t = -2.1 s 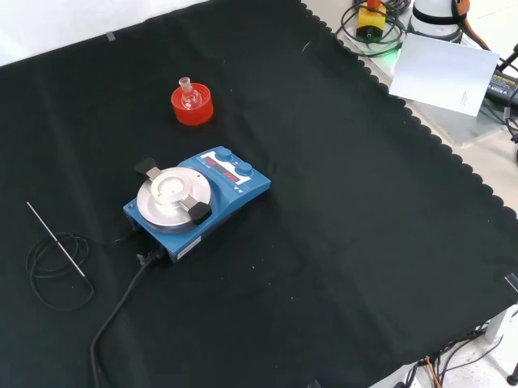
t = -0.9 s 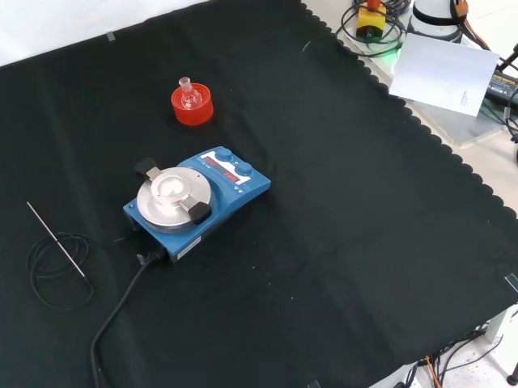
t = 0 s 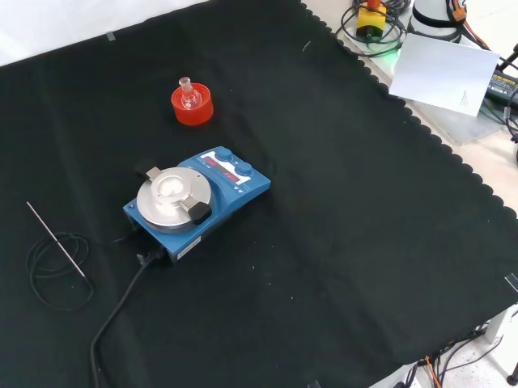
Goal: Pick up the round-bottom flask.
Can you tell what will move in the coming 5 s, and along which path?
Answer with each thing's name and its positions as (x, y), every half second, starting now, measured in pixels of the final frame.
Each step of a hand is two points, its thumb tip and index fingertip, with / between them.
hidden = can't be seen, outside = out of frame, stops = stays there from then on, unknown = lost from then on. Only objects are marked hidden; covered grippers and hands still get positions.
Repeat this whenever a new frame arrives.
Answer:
white robot hand: outside (194, 23)/(159, 15) (184, 31)/(148, 19) (181, 68)/(148, 59) (180, 79)/(147, 70) (186, 83)/(154, 74) (191, 85)/(158, 77) (194, 85)/(162, 78) (195, 81)/(165, 75) (195, 83)/(167, 78) (194, 85)/(170, 82)

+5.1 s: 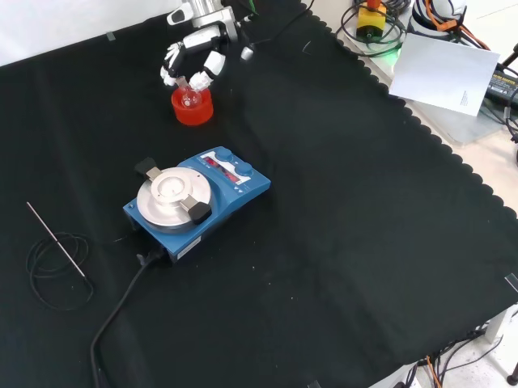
white robot hand: (194, 85)/(170, 82) (192, 86)/(176, 84) (191, 87)/(180, 84) (191, 85)/(183, 81) (192, 85)/(183, 80) (191, 91)/(179, 86) (189, 95)/(173, 89) (187, 95)/(165, 86) (187, 99)/(162, 90) (188, 102)/(165, 93) (188, 102)/(171, 93)

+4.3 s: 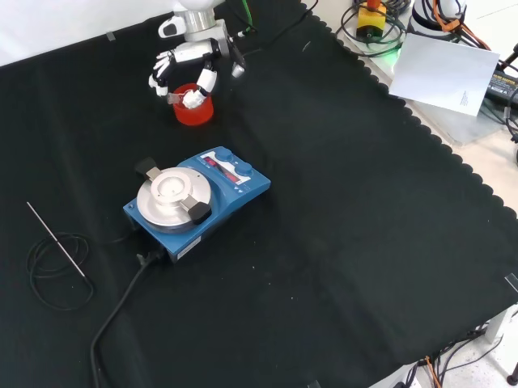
white robot hand: (188, 103)/(163, 94) (188, 102)/(169, 93) (189, 101)/(174, 92) (189, 95)/(176, 86) (189, 82)/(184, 77) (192, 91)/(170, 82) (194, 102)/(165, 92) (195, 107)/(166, 98) (194, 109)/(167, 101) (195, 110)/(176, 104) (196, 110)/(180, 105)

